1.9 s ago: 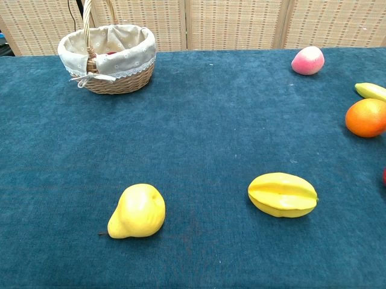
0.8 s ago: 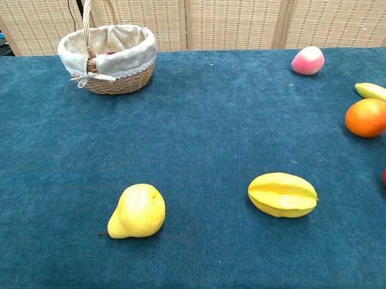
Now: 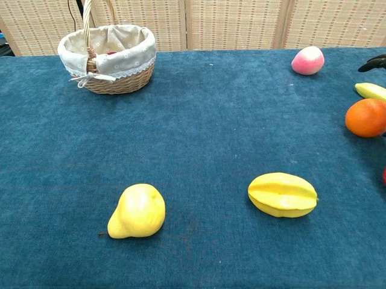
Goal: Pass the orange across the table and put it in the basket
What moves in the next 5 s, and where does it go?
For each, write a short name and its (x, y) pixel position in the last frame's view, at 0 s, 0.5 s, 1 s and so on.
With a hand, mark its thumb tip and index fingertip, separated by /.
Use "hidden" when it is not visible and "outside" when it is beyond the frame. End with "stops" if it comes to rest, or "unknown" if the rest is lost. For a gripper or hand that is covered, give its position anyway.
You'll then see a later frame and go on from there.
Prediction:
orange: (367, 118) (367, 118) (369, 120) (345, 122) (277, 122) (218, 112) (198, 98) (189, 118) (184, 127) (181, 129) (181, 129)
right robot hand: (382, 135)/(359, 70) (360, 140)/(340, 90) (357, 146)/(345, 116) (323, 141)/(321, 114) (253, 138)/(253, 111) (197, 124)/(199, 103) (175, 103)/(183, 85) (160, 119)/(162, 92) (161, 121)/(156, 87) (242, 133)/(218, 93) outside

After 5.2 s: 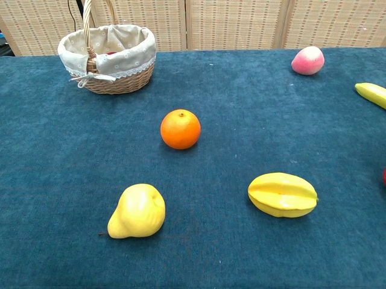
orange: (181, 129) (181, 129) (181, 129) (181, 129) (181, 129) (181, 129) (175, 113) (133, 60) (117, 36) (119, 22) (108, 9)
left robot hand: outside outside (49, 148)/(83, 58) (98, 157)/(127, 82) (144, 158)/(173, 94) (164, 149)/(186, 102) (163, 129)/(178, 92) (119, 77)/(136, 37) (104, 51)/(122, 15) (107, 36)/(123, 9) (97, 22)/(112, 0)

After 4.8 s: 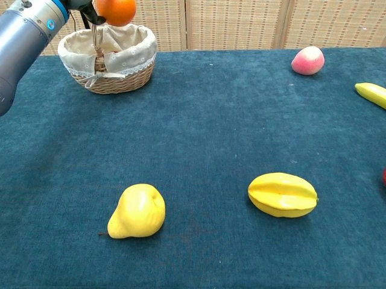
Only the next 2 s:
orange: (115, 7) (98, 13) (129, 49) (123, 48) (123, 48)
left robot hand: (105, 20)/(118, 0) (86, 25)/(103, 0) (98, 43)/(119, 0) (96, 49)/(109, 0) outside

